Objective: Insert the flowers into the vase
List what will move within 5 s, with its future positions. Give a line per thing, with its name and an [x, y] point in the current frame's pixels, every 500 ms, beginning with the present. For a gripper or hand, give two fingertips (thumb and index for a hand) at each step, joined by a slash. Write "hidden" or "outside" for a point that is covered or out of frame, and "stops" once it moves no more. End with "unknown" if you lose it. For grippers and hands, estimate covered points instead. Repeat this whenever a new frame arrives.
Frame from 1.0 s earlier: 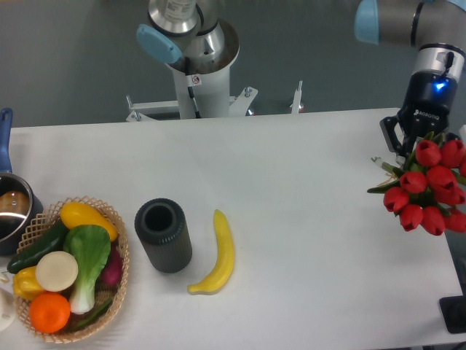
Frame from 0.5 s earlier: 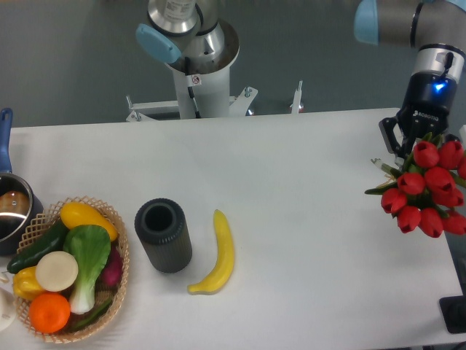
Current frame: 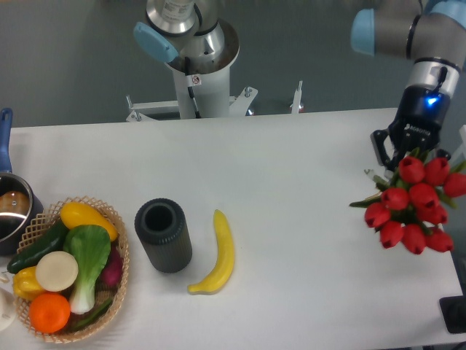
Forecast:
red tulip bouquet: [409, 203] [357, 222] [270, 206] [195, 177] [118, 171] [99, 167] [101, 170] [106, 174] [111, 180] [118, 184] [127, 190]
gripper: [400, 196]/[391, 193] [352, 218]/[343, 214] [280, 219]/[272, 214] [210, 206]/[204, 198] [137, 204]/[132, 196] [122, 199]/[118, 190] [125, 201]/[121, 193] [127, 205]/[123, 197] [132, 211]/[128, 204] [135, 212]/[131, 203] [143, 214]/[138, 206]

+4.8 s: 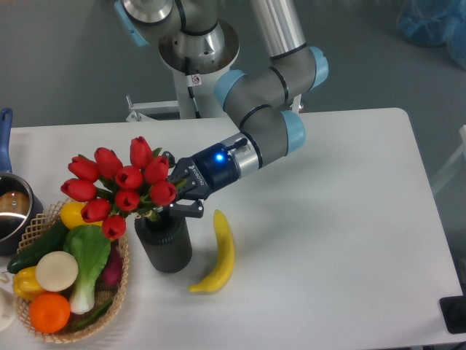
red tulip bouquet: [124, 188] [133, 194] [140, 198] [148, 200] [157, 201] [163, 204] [153, 211] stops
human hand: outside outside outside outside outside outside outside outside outside [149, 287]/[199, 257] [152, 261]/[195, 235]
gripper: [139, 212]/[134, 204] [146, 217]/[141, 208] [152, 223]/[146, 213] [156, 225]/[147, 211] [159, 227]/[147, 209] [167, 231]/[148, 201] [174, 231]/[149, 193] [213, 218]/[184, 187] [346, 166]/[302, 153] [423, 92]/[375, 93] [423, 66]/[379, 64]

